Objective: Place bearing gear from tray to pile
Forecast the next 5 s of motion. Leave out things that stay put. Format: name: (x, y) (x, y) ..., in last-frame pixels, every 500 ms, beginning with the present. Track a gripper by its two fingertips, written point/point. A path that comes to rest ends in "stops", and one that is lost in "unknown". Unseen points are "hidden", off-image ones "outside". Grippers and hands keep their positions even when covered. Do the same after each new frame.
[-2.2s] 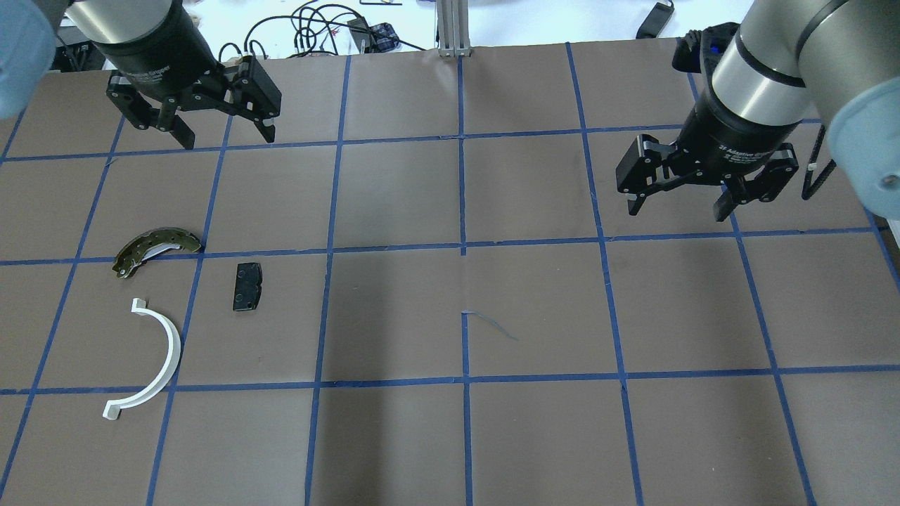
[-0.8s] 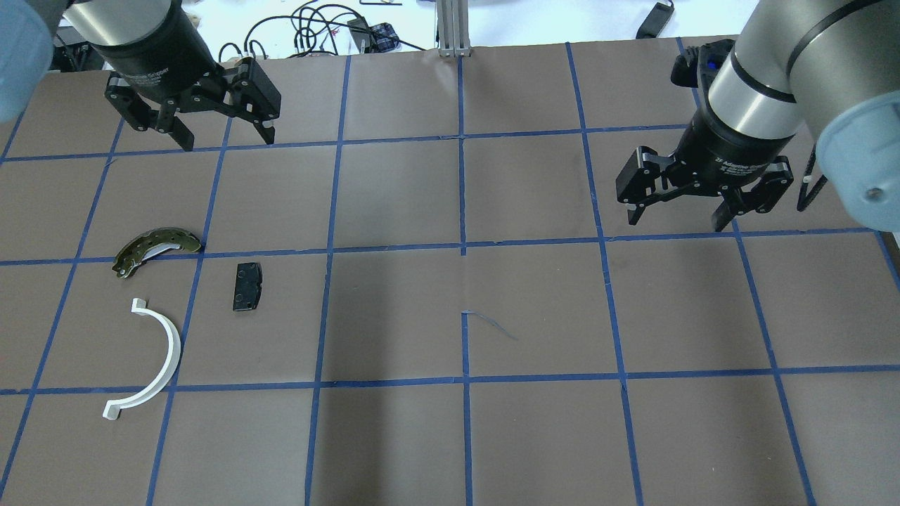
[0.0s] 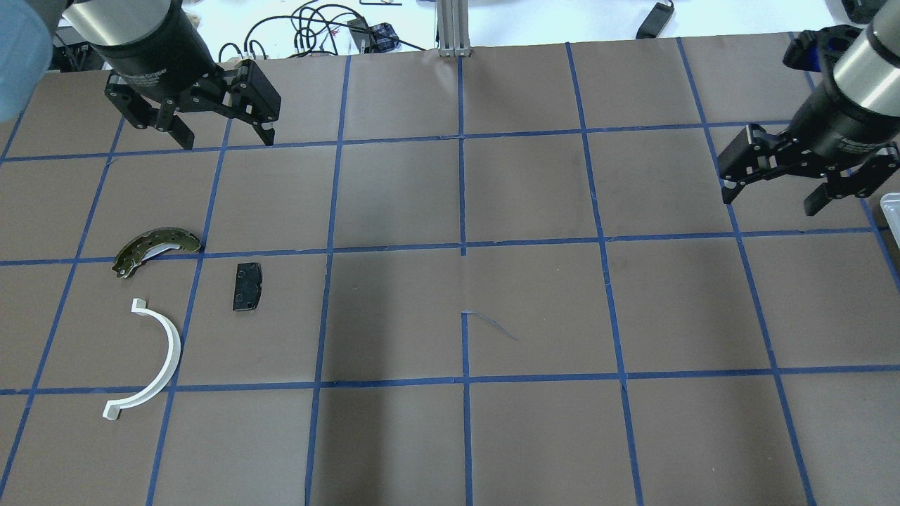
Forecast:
robot's right gripper: (727, 199)/(804, 210) (815, 196)/(892, 199) outside outside outside outside outside outside outside outside outside

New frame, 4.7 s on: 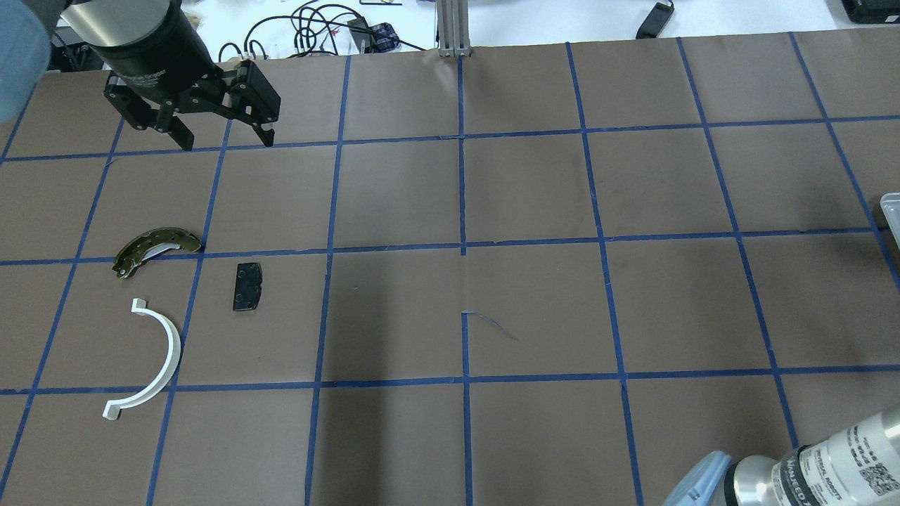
small black bearing gear: hidden hidden (816, 188) (729, 183) (620, 199) (543, 227) (481, 257) (471, 274) stops
robot's left gripper: (195, 145)/(269, 141) (195, 145)/(269, 140) (195, 145)/(269, 141) (195, 145)/(269, 141) (196, 146)/(269, 141) (195, 146)/(269, 141) (195, 146)/(269, 141) (203, 146)/(274, 141) (239, 173)/(303, 167) (320, 203)/(376, 198) (397, 229)/(449, 221)
robot's right gripper: outside outside (844, 195)/(857, 192) (728, 184)/(742, 182) (616, 198)/(630, 197) (528, 228)/(541, 227) (475, 259)/(488, 258) (459, 271)/(477, 270) (472, 236)/(520, 231) (595, 189)/(649, 183) (739, 195)/(793, 185)

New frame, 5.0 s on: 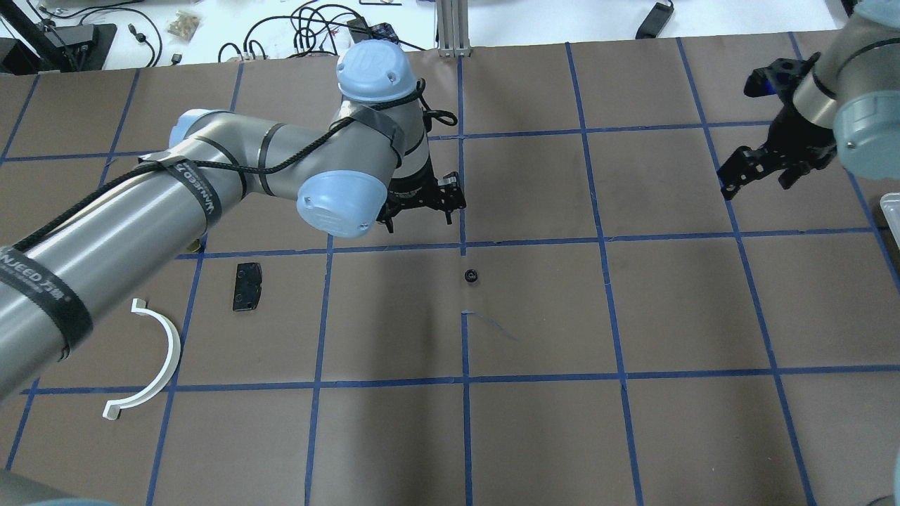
small black bearing gear: (471, 275) (471, 275) (471, 275) (471, 275) (461, 269) (436, 253) (399, 243) (314, 257) (229, 270) (205, 291) (208, 303)
robot's left gripper: (393, 227)/(446, 219) (431, 255)/(480, 248) (444, 275)/(490, 269) (450, 276)/(491, 270) (462, 274)/(479, 272) (460, 266)/(476, 263) (387, 239)/(403, 236) (296, 239)/(312, 239) (218, 265)/(234, 264) (197, 292)/(212, 292) (185, 275)/(229, 275)
robot's right gripper: (730, 194)/(784, 184) (862, 212)/outside outside outside outside outside outside outside outside outside outside

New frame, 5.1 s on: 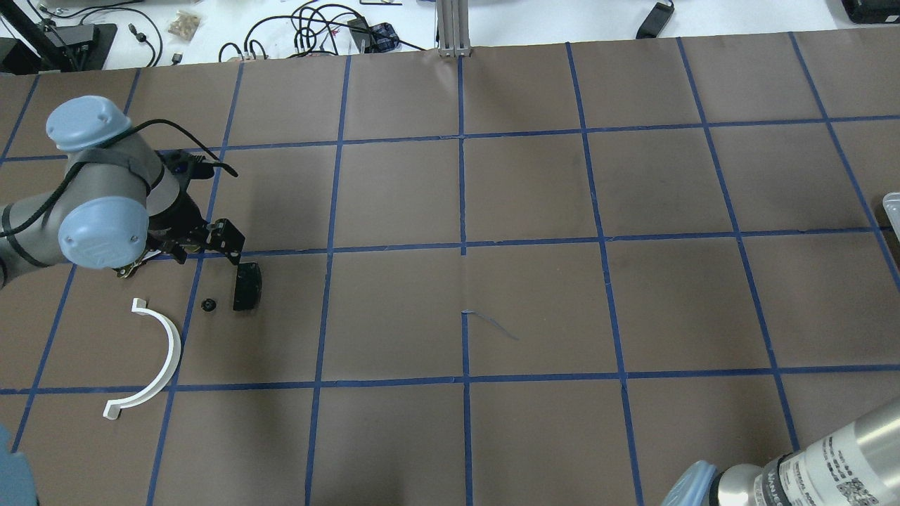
small black bearing gear: hidden (854, 182) (729, 172) (612, 186) (556, 215) (500, 244) (455, 267) stops
robot's left gripper: (187, 263)/(235, 263) (212, 202)/(269, 198) (262, 173)/(326, 167) (272, 166)/(341, 162) (257, 166)/(327, 163) (246, 160)/(317, 156) (244, 159)/(315, 154) (246, 161)/(316, 157) (282, 187)/(345, 178) (357, 215)/(412, 211) (412, 252)/(462, 249)
robot's right gripper: outside (860, 182)/(875, 179) (735, 171)/(749, 170) (591, 187)/(605, 188) (501, 213)/(514, 214) (457, 245)/(470, 246) (450, 270)/(465, 271) (448, 243)/(497, 243) (534, 197)/(590, 197) (603, 196)/(671, 198) (633, 201)/(709, 202)

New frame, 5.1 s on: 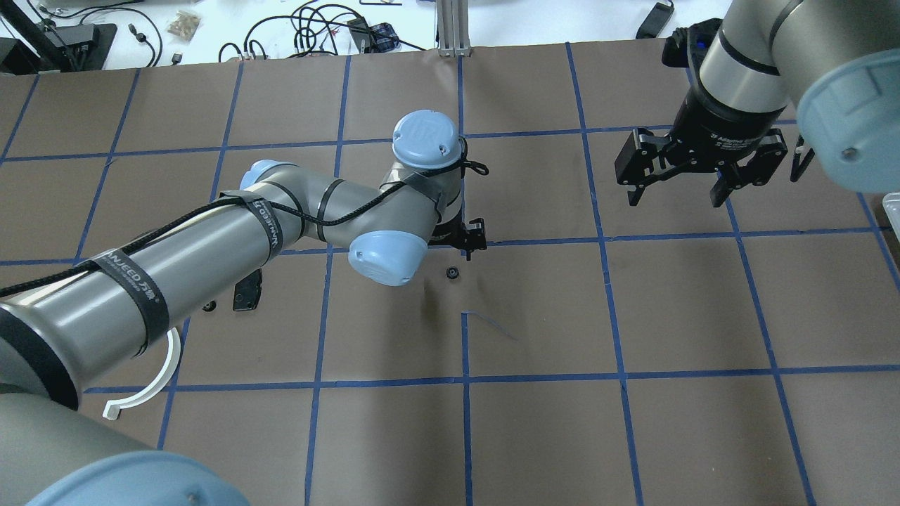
small black bearing gear: (453, 273) (453, 273) (452, 272) (437, 255) (411, 238) (314, 219) (241, 258) (217, 299) (218, 322) stops
robot's left gripper: (416, 257)/(466, 255) (424, 270)/(473, 270) (431, 268)/(469, 268) (444, 270)/(456, 270) (410, 235)/(423, 235) (310, 219)/(323, 220) (230, 255)/(243, 257) (207, 299)/(219, 302) (214, 323)/(226, 325) (205, 318)/(233, 323) (181, 280)/(229, 288)

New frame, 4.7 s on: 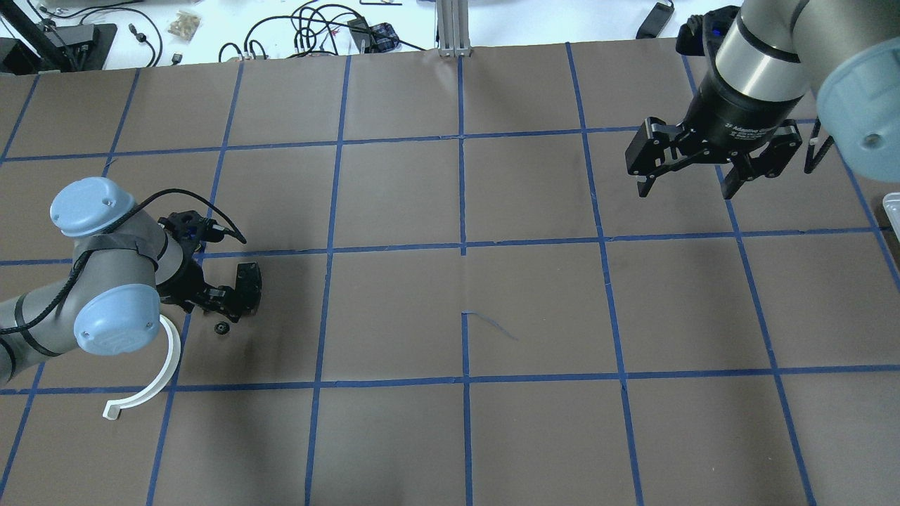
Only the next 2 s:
robot's left gripper: (197, 309)/(236, 317) (175, 259)/(226, 265) (184, 187)/(250, 185) (219, 177)/(294, 166) (223, 178)/(299, 167)

